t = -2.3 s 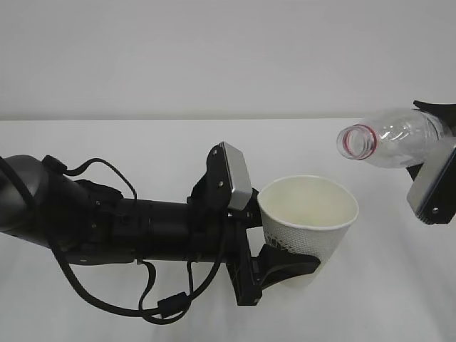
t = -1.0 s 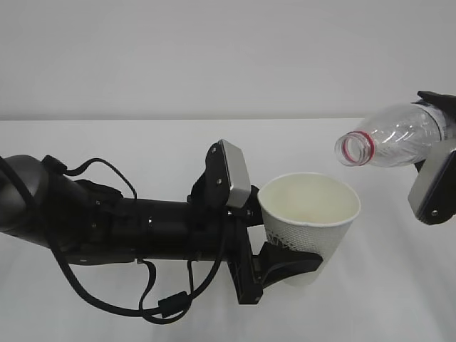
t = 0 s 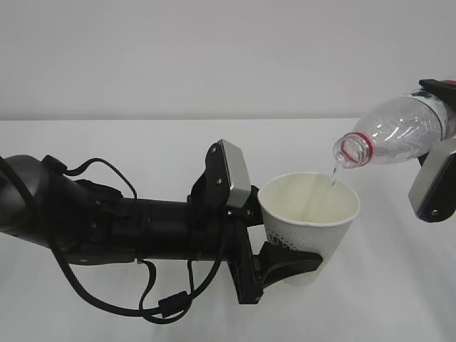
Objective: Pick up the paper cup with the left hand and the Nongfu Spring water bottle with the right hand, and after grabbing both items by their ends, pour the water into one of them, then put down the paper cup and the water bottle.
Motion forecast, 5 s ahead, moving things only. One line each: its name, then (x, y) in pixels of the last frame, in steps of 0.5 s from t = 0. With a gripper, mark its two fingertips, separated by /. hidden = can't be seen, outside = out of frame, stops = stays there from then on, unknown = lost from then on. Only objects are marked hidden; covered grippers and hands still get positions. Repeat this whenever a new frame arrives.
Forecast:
robot's right gripper: (405, 122)/(422, 84) (406, 122)/(423, 83) (408, 120)/(425, 82) (409, 120)/(426, 82) (409, 120)/(426, 81) (409, 120)/(426, 81) (409, 119)/(426, 80) (409, 119)/(426, 80) (409, 119)/(426, 80) (413, 117)/(430, 79) (413, 116)/(431, 78)

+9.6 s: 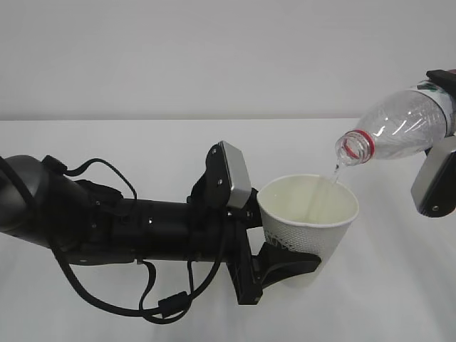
robot's right gripper: (413, 113)/(429, 75) (413, 113)/(430, 75) (413, 113)/(429, 75) (413, 113)/(430, 75) (414, 113)/(429, 75) (414, 112)/(430, 73) (416, 107)/(432, 69) (416, 107)/(433, 68) (417, 105)/(433, 66) stops

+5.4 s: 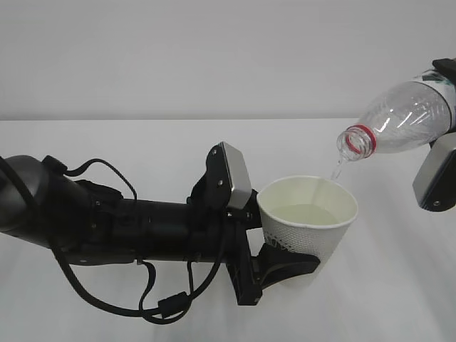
white paper cup: (306, 228) (305, 226) (304, 223) (304, 221) (304, 221) (304, 220) (305, 217) (306, 215) (304, 211) (299, 200) (293, 191)
clear water bottle with red label: (422, 108) (426, 104) (430, 101) (436, 95) (433, 97) (429, 103) (429, 103) (430, 103) (424, 123) (422, 139) (411, 140)
robot's left gripper: (303, 225)/(319, 262) (303, 225)/(319, 262) (301, 219)/(318, 255) (301, 219)/(318, 255) (302, 219)/(319, 255) (302, 219)/(319, 255) (301, 219)/(319, 254) (305, 214)/(323, 249) (303, 208)/(322, 242) (297, 198)/(318, 228) (292, 192)/(314, 219)
robot's right gripper: (418, 103)/(435, 65) (418, 103)/(435, 65) (415, 103)/(439, 64) (409, 104)/(443, 69) (392, 129)/(427, 108) (391, 121)/(428, 106) (391, 120)/(427, 108) (392, 119)/(427, 108) (381, 144)/(414, 136) (381, 159)/(413, 153) (374, 150)/(405, 145)

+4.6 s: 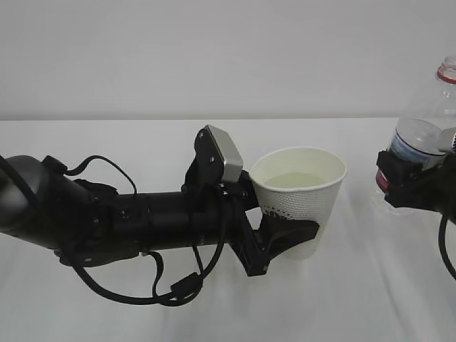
white paper cup: (298, 199) (292, 190) (287, 184) stops
clear water bottle with red label: (422, 140) (410, 140) (397, 143) (389, 141) (388, 139) (386, 139) (383, 140) (380, 141) (375, 142) (372, 144) (370, 145)
robot's left gripper: (297, 198)/(318, 228) (290, 190)/(313, 216) (286, 184)/(310, 209) stops
robot's right gripper: (381, 161)/(412, 155) (373, 151)/(404, 146) (363, 161)/(392, 157) (356, 155)/(384, 152) (354, 154)/(385, 150) (351, 155)/(385, 151) (348, 156)/(382, 151) (346, 157)/(379, 152) (338, 160)/(373, 153) (340, 168)/(376, 160) (352, 187)/(391, 179)

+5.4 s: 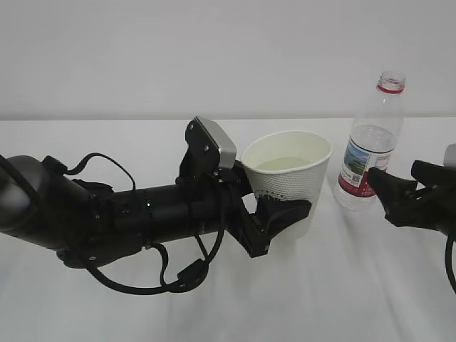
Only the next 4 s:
white paper cup: (287, 181) (286, 180) (277, 165) (268, 153) (243, 137) (200, 129) (157, 129) (112, 131) (75, 136)
robot's left gripper: (286, 182)/(310, 207) (285, 180)/(309, 204) (272, 162)/(299, 181) (269, 157)/(296, 176) (244, 141)/(269, 155) (199, 121)/(223, 131) (158, 130)/(182, 139) (115, 135)/(140, 141) (72, 147)/(101, 150)
robot's right gripper: (371, 175)/(409, 169) (376, 173)/(411, 168) (376, 190)/(411, 185) (380, 187)/(415, 184) stops

